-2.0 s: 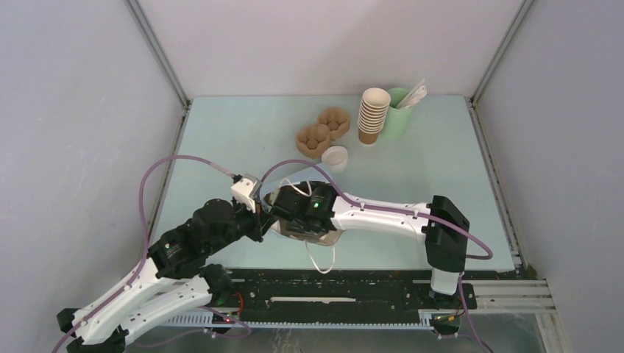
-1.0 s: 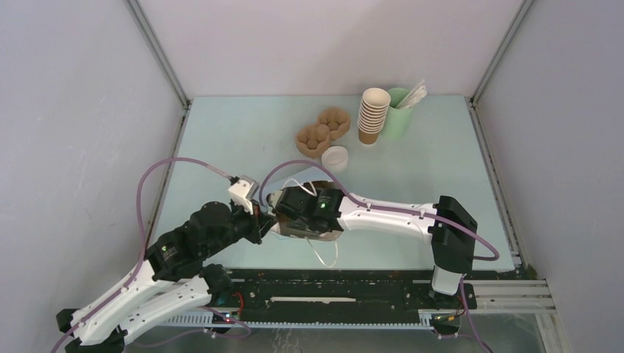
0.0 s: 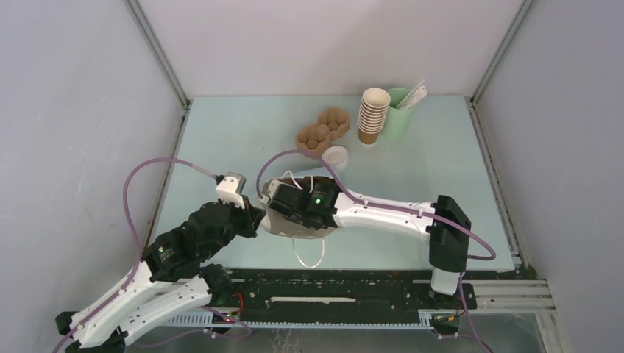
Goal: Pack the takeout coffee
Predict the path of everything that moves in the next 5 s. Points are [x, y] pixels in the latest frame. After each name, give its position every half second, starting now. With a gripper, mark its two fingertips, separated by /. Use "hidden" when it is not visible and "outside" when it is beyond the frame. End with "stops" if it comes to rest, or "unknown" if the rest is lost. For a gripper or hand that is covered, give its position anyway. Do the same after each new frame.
robot's right gripper: [315, 214]/[322, 197] [309, 217]/[315, 201] [316, 208]/[319, 200] [319, 199]/[321, 194] [317, 199]/[319, 194] [320, 202]/[323, 195] [323, 209]/[325, 203] [327, 206]/[328, 202] [340, 208]/[340, 206] [330, 199]/[331, 197] [328, 197]/[329, 193]

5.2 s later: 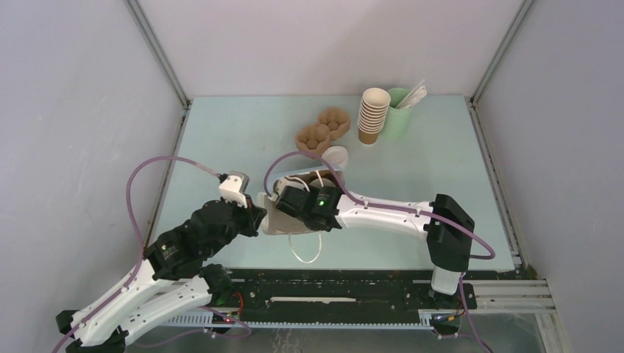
light blue paper bag: [302, 200] [304, 202] [304, 201] [302, 198] [300, 197] [302, 198] [301, 199] [298, 200] [291, 197] [279, 188] [272, 184]
coffee cup with white lid: [316, 192] [317, 198] [316, 196] [314, 192] [314, 190] [315, 192] hidden hidden [307, 198] [296, 190] [283, 181]
brown pulp cup carrier: [303, 195] [304, 198] [304, 197] [302, 194] [300, 193] [302, 195] [300, 196] [298, 198] [288, 203] [278, 196] hidden
robot's left gripper: [266, 210]/[266, 210] [266, 210]/[266, 210] [266, 210]/[266, 210] [266, 210]/[266, 210] [266, 210]/[266, 210] [266, 211]/[266, 211] [264, 213]/[264, 213] [261, 214]/[261, 214] [256, 209]/[256, 209] [241, 200]/[241, 200] [243, 200]/[244, 198]
robot's right gripper: [328, 198]/[330, 194] [323, 205]/[326, 198] [323, 200]/[325, 196] [323, 193]/[324, 191] [320, 193]/[322, 190] [323, 198]/[325, 192] [322, 207]/[325, 198] [319, 207]/[326, 195] [331, 181]/[349, 162] [366, 171]/[390, 153] [363, 175]/[387, 157]

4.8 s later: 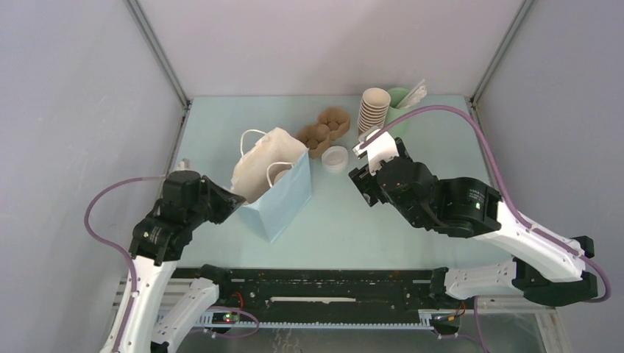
white wrapped straw: [409, 99] [409, 99] [409, 99] hidden hidden hidden hidden hidden hidden [402, 101] [378, 112]
robot's left gripper: [243, 198]/[243, 198] [234, 208]/[246, 195] [211, 197]/[237, 191] [210, 186]/[239, 188] [204, 186]/[235, 189] [204, 186]/[235, 190] [203, 187]/[234, 191] [203, 187]/[234, 191] [203, 187]/[234, 192] [202, 188]/[234, 193] [183, 190]/[216, 189]
robot's right gripper: [363, 177]/[386, 159] [360, 163]/[387, 147] [401, 112]/[427, 115] [402, 103]/[418, 114] [400, 101]/[408, 111] [404, 98]/[409, 105] [401, 99]/[406, 106] [402, 100]/[404, 104] [399, 103]/[400, 103] [402, 101]/[402, 101] [423, 76]/[423, 76]

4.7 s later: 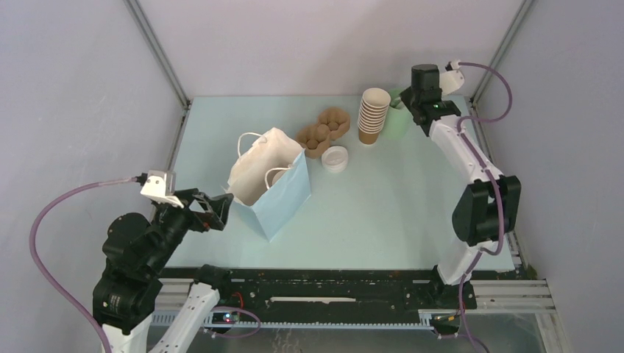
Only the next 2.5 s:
white wrapped straw: [403, 98] [356, 124] [309, 149] [271, 172] hidden hidden
robot's left gripper: [199, 188]/[231, 192] [173, 193]/[207, 188] [170, 193]/[204, 187] [170, 198]/[203, 192] [169, 198]/[203, 192] [133, 195]/[168, 189]
robot's right gripper: [408, 94]/[408, 94] [418, 66]/[418, 66] [315, 132]/[315, 132] [282, 159]/[282, 159] [263, 164]/[275, 149] [387, 145]/[417, 120]

